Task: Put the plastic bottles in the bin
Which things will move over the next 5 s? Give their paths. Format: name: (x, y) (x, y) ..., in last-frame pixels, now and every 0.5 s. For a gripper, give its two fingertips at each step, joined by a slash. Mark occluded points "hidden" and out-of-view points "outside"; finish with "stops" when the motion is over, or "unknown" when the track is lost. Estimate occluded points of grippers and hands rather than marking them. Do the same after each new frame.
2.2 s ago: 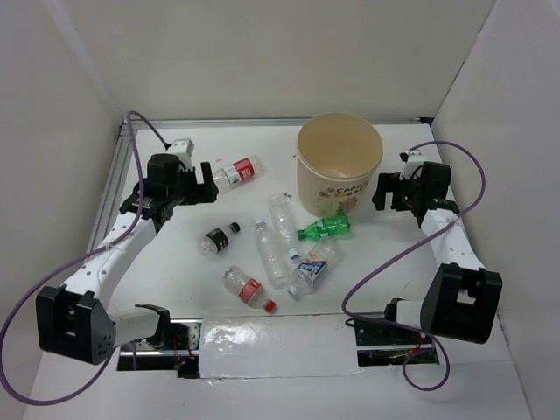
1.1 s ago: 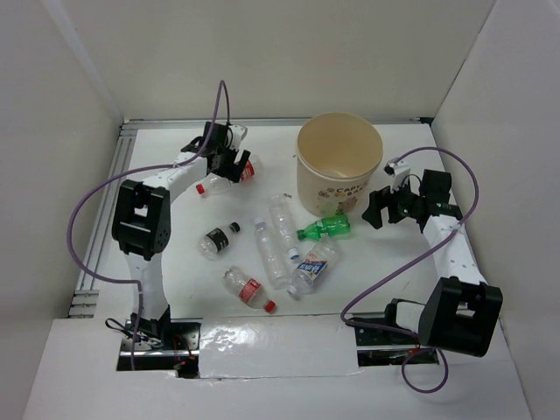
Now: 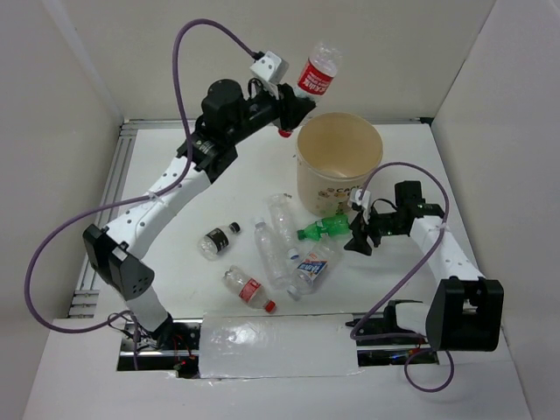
large red-label bottle: (312, 86) (346, 132) (330, 164) (326, 166) stops
blue-and-orange-label bottle: (313, 266) (313, 266) (313, 267) (305, 249) (303, 186) (327, 135) (330, 164) stops
small black-label bottle: (218, 240) (218, 240) (218, 240) (218, 240) (218, 240) (218, 239) (230, 207) (305, 130) (345, 144) (341, 170) (339, 171)
green bottle: (326, 228) (326, 228) (324, 229) (323, 230) (326, 229) (326, 229) (326, 229) (326, 229) (326, 229) (324, 230) (315, 222)
robot's left gripper: (304, 95)/(315, 103) (343, 126)/(366, 140) (271, 134)/(300, 146) (210, 209)/(238, 211) (210, 226)/(237, 232) (207, 235)/(233, 242) (223, 213)/(237, 217) (319, 92)/(332, 97) (334, 138)/(358, 146) (253, 172)/(281, 179) (223, 274)/(251, 264)
robot's right gripper: (344, 247)/(349, 228) (337, 262)/(337, 232) (320, 274)/(306, 246) (321, 277)/(307, 262) (292, 189)/(293, 160) (323, 153)/(340, 126) (355, 150)/(356, 148) (348, 206)/(355, 190) (344, 239)/(359, 214) (325, 248)/(340, 225) (324, 247)/(334, 231)

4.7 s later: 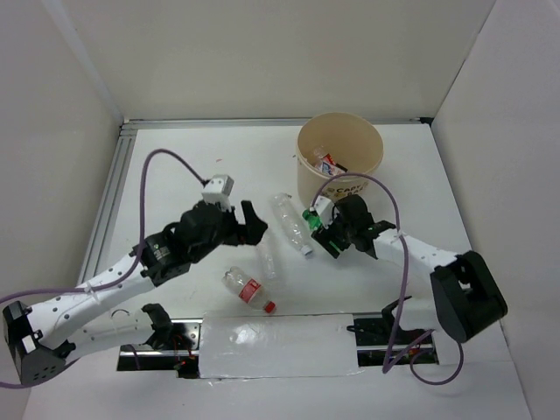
green bottle: (322, 230) (308, 215) (316, 151) (333, 148) (354, 162) (359, 165) (359, 165) (360, 165) (361, 165) (361, 165) hidden
small red-label bottle: (248, 290) (248, 290) (248, 290) (249, 286) (255, 264) (294, 180) (323, 148) (340, 155) (342, 156) (342, 156) hidden
clear unlabelled bottle: (291, 224) (291, 224) (291, 224) (291, 224) (291, 224) (291, 224) (291, 224) (291, 223) (289, 218) (278, 179) (303, 156)
robot's left gripper: (238, 222)/(266, 224) (220, 285)/(247, 268) (220, 298)/(243, 277) (227, 291)/(250, 272) (233, 277)/(251, 266) (263, 146)/(282, 135) (300, 125)/(328, 117) (223, 152)/(256, 146) (214, 246)/(244, 244) (225, 257)/(252, 254) (242, 254)/(269, 252)
robot's right gripper: (325, 247)/(339, 228) (319, 238)/(327, 217) (316, 169)/(332, 149) (326, 163)/(352, 142) (330, 193)/(334, 185) (332, 246)/(339, 224) (328, 251)/(338, 223) (293, 248)/(308, 227) (288, 228)/(294, 222) (280, 210)/(287, 195) (325, 152)/(337, 142)

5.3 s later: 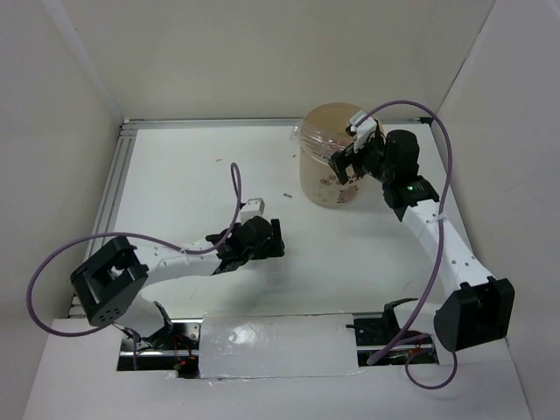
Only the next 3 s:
clear unlabelled bottle: (324, 144) (331, 143) (337, 142) (337, 135) (337, 137) (337, 140) (337, 142)
clear unlabelled bottle: (271, 249) (269, 250) (272, 232) (300, 162) (331, 116) (349, 129) (362, 136)
robot's left gripper: (256, 247)/(283, 245) (259, 249)/(282, 248) (259, 249)/(277, 249) (294, 134)/(314, 136) (333, 114)/(350, 111) (329, 119)/(354, 115) (268, 143)/(296, 146)
robot's right gripper: (330, 162)/(354, 141) (337, 159)/(363, 140) (352, 151)/(380, 134) (364, 207)/(364, 207) (361, 225)/(368, 216) (354, 235)/(373, 213) (368, 213)/(398, 202)

